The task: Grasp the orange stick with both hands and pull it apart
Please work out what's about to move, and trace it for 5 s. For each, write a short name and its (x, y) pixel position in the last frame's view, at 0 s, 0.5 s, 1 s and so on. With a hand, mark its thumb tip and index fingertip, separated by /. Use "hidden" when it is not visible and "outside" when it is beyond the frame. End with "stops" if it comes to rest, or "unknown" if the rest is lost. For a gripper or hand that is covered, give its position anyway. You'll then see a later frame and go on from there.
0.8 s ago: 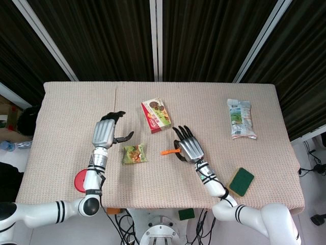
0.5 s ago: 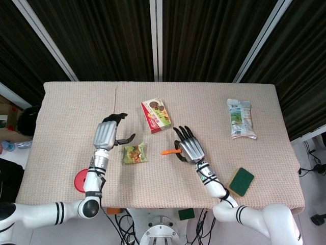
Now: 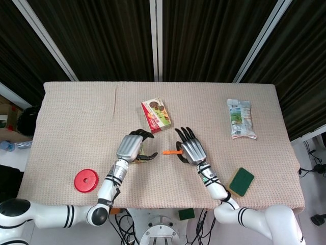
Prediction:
left robot hand: (157, 153)/(154, 137) (165, 153)/(162, 140) (166, 154)/(165, 142) (167, 154)/(166, 144) (166, 155)/(165, 147) (166, 155)/(165, 149) (167, 155)/(166, 149) stops

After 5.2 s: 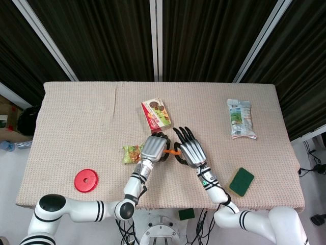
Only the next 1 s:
orange stick: (172, 152) (169, 146) (190, 139)
left robot hand: (169, 153)/(168, 150) (161, 146)/(160, 142) (137, 133)/(135, 129)
right robot hand: (176, 155)/(176, 151) (178, 150)/(178, 146) (193, 142)/(194, 138)

